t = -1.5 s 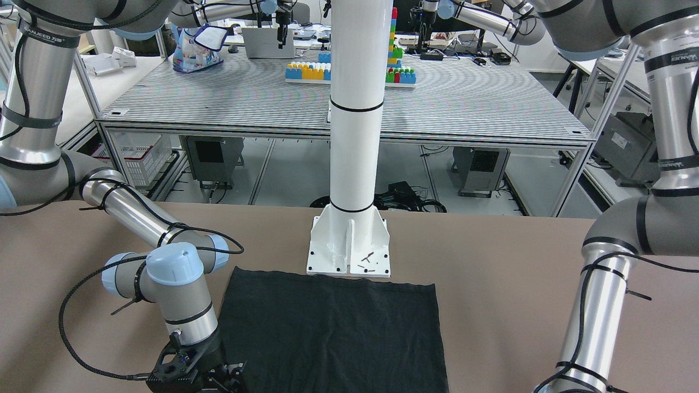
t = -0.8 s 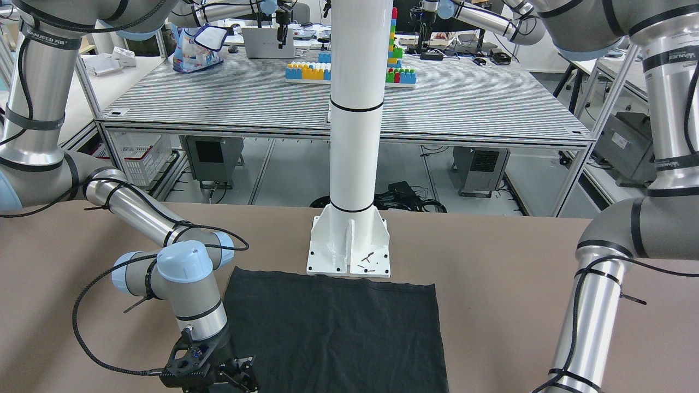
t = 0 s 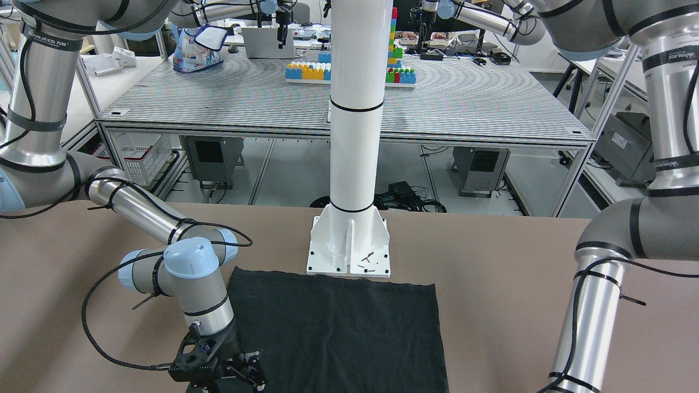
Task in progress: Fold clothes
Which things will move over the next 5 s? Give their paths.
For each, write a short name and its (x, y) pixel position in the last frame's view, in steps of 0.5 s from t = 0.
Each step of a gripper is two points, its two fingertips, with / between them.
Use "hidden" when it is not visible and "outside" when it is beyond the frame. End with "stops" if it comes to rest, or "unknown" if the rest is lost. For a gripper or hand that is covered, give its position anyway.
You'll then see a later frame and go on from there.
left gripper: (215, 392)/(261, 391) (216, 392)/(261, 390) (216, 392)/(261, 390) (216, 392)/(261, 390) (214, 392)/(258, 390) (212, 391)/(255, 390) (210, 386)/(252, 385) (208, 381)/(250, 380) (208, 378)/(248, 377) (208, 378)/(248, 377) (215, 346)/(249, 352)

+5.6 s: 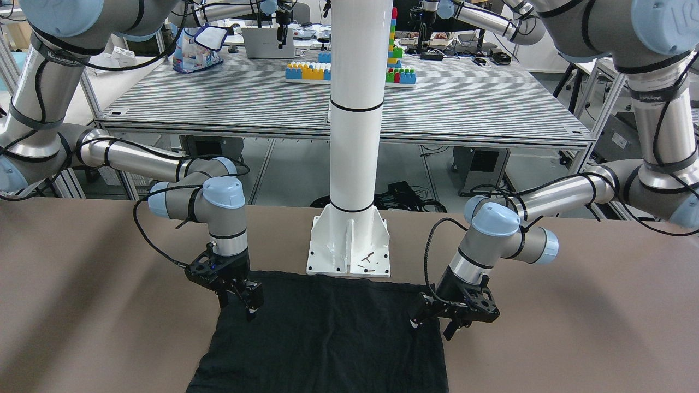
left gripper: (224, 307)/(250, 320) (230, 279)/(250, 290) (234, 261)/(249, 270) (231, 263)/(244, 270) (234, 266)/(242, 269) (238, 266)/(241, 267) (241, 262)/(245, 263) stops
right gripper: (414, 327)/(447, 338) (409, 321)/(442, 332) (404, 316)/(438, 327) (402, 316)/(437, 325) (407, 318)/(442, 327) (413, 313)/(446, 320) (419, 286)/(444, 290) (422, 286)/(443, 289) (424, 285)/(442, 288) (425, 283)/(439, 285) (426, 279)/(433, 281)

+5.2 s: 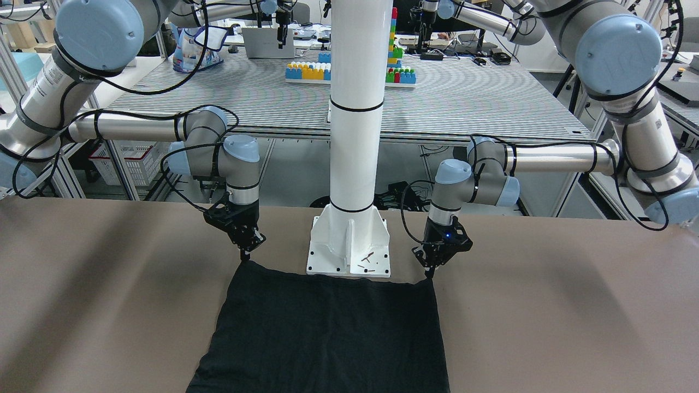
black cloth: (325, 335) (323, 338) (320, 340) (317, 349) (315, 365) (314, 375) (311, 385) (291, 388) stops
left gripper: (244, 260)/(247, 261) (225, 271)/(229, 272) (207, 282)/(211, 283) (179, 306)/(184, 307) (155, 331)/(161, 332) outside outside outside outside (180, 392)/(190, 392) (181, 392)/(191, 392)
right gripper: (427, 277)/(430, 278) (429, 291)/(432, 293) (430, 306)/(434, 307) (448, 330)/(453, 331) (473, 353)/(478, 354) outside outside outside outside outside outside

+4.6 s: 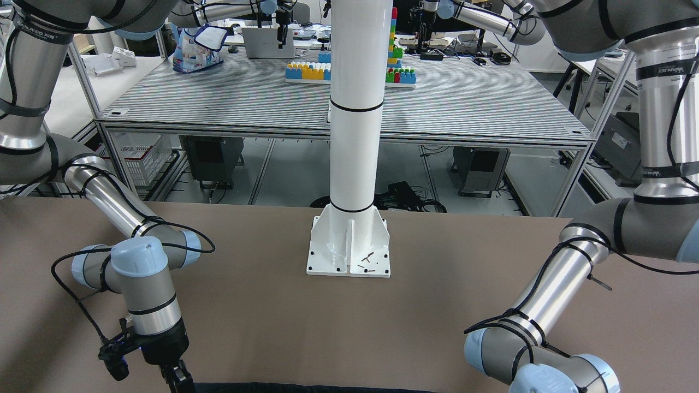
black cloth: (293, 389) (293, 389) (293, 389) (289, 385) (282, 378) (276, 372) (285, 348) stops
left gripper: (180, 392)/(190, 392) (182, 392)/(191, 392) (183, 392)/(192, 392) (194, 377)/(202, 376) (210, 352)/(217, 350) (226, 327)/(232, 324) (263, 262)/(267, 258) (272, 255)/(276, 251) (274, 265)/(278, 261) (268, 274)/(273, 270) (259, 282)/(264, 278)

